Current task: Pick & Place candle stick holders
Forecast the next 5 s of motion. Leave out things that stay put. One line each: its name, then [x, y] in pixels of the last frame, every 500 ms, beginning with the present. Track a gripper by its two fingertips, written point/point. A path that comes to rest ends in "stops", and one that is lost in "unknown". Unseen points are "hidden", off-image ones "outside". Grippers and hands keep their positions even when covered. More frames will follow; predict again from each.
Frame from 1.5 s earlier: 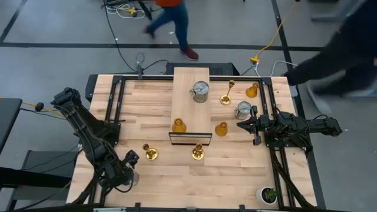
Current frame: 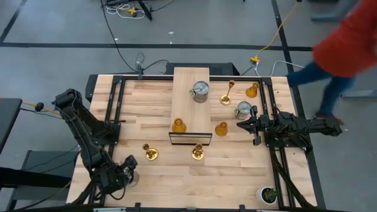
silver metal can: [131, 178] [131, 178] [131, 178] [131, 178] [131, 178] [131, 178] [131, 178] [130, 177] [130, 170] [134, 163] [141, 148]
robot's left gripper: [134, 174]/[119, 185] [134, 173]/[120, 184] [135, 173]/[120, 184] [136, 175]/[122, 186] [136, 175]/[122, 186] [136, 175]/[123, 186] [136, 176]/[122, 187] [133, 174]/[120, 187] [134, 165]/[121, 178] [137, 157]/[125, 172] [142, 138]/[135, 156]

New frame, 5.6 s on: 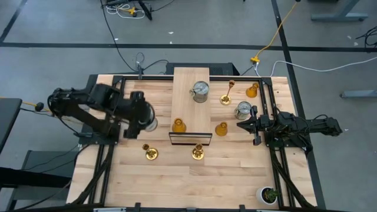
silver metal can: [148, 122] [161, 100] [170, 96] [179, 93] [182, 93] stops
robot's left gripper: [149, 111]/[146, 128] [158, 88]/[160, 105] [172, 81]/[173, 97] [178, 81]/[180, 95] [182, 81]/[183, 95] [182, 81]/[183, 95] [182, 80]/[183, 95] [184, 72]/[186, 88] [169, 66]/[172, 80] [165, 72]/[167, 79] [168, 79]/[168, 80]

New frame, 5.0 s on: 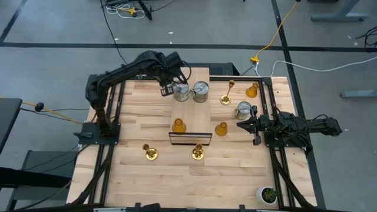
robot's left gripper: [168, 79]/[168, 80] [169, 83]/[170, 83] [171, 85]/[171, 86] [172, 87]/[172, 88] [174, 89]/[175, 90] [169, 88]/[169, 89] [163, 90]/[163, 90] [164, 91]/[164, 92] [174, 89]/[174, 90] [175, 93]/[175, 95] [175, 95]/[175, 96]

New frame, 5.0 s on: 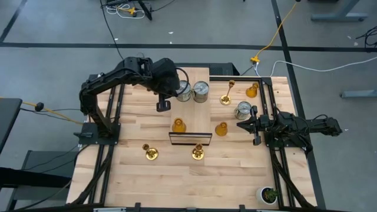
robot's left gripper: [175, 95]/[175, 96] [173, 97]/[173, 99] [179, 93]/[179, 93] [183, 91]/[183, 91] [183, 91]/[184, 91] [185, 90]/[185, 91] [184, 91]/[184, 91] [185, 91]/[185, 92] [185, 91]/[185, 92] [184, 91]/[184, 92] [179, 94]/[179, 95]

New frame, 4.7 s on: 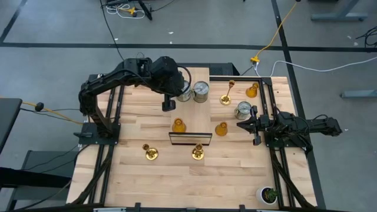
robot's left gripper: [183, 92]/[183, 93] [177, 97]/[177, 97] [165, 105]/[165, 105] [154, 107]/[155, 113] [153, 110]/[152, 122] [152, 125]/[147, 140] [153, 129]/[147, 145] [153, 135]/[146, 150] [152, 140]/[144, 154] stops

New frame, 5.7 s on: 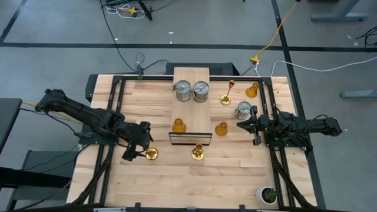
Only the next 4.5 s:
robot's left gripper: [154, 142]/[146, 157] [153, 143]/[146, 157] [153, 143]/[147, 157] [153, 144]/[147, 155] [151, 146]/[148, 153] [152, 146]/[148, 152] [151, 146]/[149, 152] [152, 145]/[149, 152] [149, 139]/[147, 146] [151, 138]/[149, 144]

